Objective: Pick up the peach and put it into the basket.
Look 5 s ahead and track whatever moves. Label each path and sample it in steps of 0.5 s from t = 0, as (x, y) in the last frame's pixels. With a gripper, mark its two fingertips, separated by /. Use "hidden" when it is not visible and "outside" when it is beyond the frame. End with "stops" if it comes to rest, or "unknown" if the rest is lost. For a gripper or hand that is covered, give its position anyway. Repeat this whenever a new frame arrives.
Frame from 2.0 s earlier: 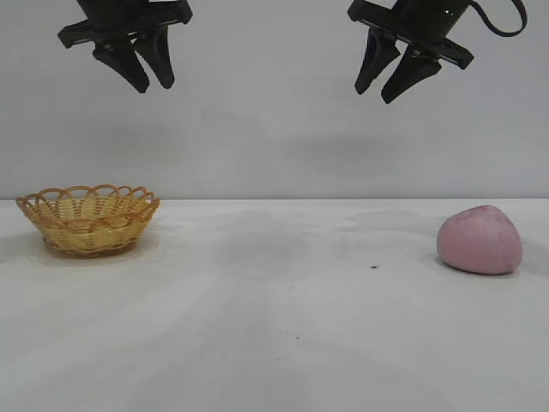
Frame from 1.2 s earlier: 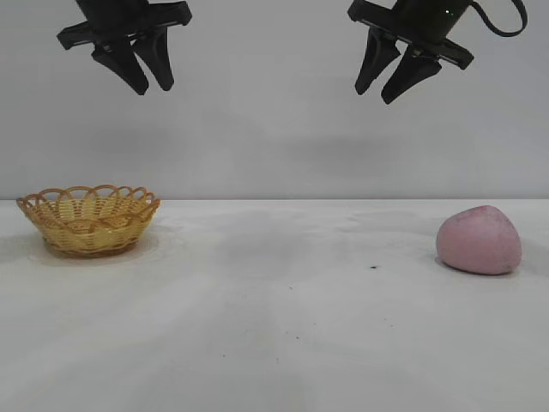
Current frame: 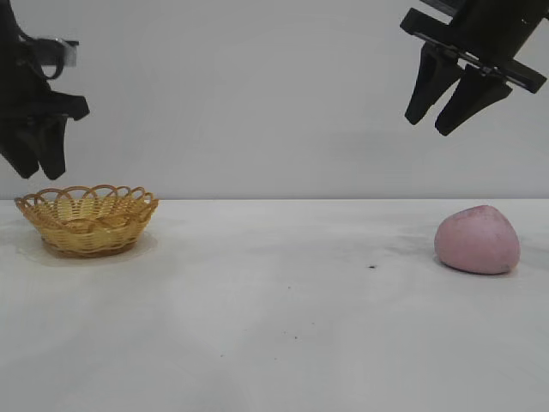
yellow wicker basket: (88, 221) (90, 220) (122, 216) (196, 218) (285, 228) (289, 231) stops
robot's left gripper: (41, 180)/(57, 181) (49, 200)/(65, 201) (64, 209)/(64, 209) (122, 205)/(122, 205) (203, 225)/(205, 224) (143, 209)/(176, 205) outside outside stops
robot's right gripper: (412, 127)/(434, 136) (410, 126)/(431, 135) (407, 124)/(428, 133) (413, 130)/(435, 140) (451, 141)/(476, 150) (471, 150)/(497, 158) (464, 146)/(491, 155) (456, 142)/(483, 152) (453, 140)/(479, 150) stops

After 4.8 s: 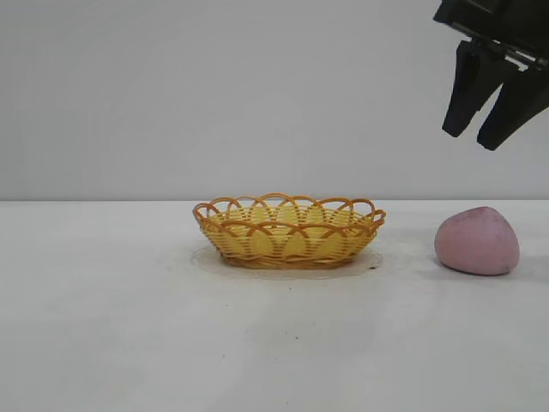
pink peach: (478, 241) (476, 242) (474, 243) (442, 163) (346, 177) (310, 220) stops
robot's right gripper: (452, 139)/(477, 150) (459, 151)/(484, 160) (480, 238)/(490, 240) (453, 150)/(453, 150) (340, 155)/(340, 155) (311, 198)/(319, 198) (288, 150)/(317, 155) (482, 150)/(513, 148) (524, 73)/outside outside outside

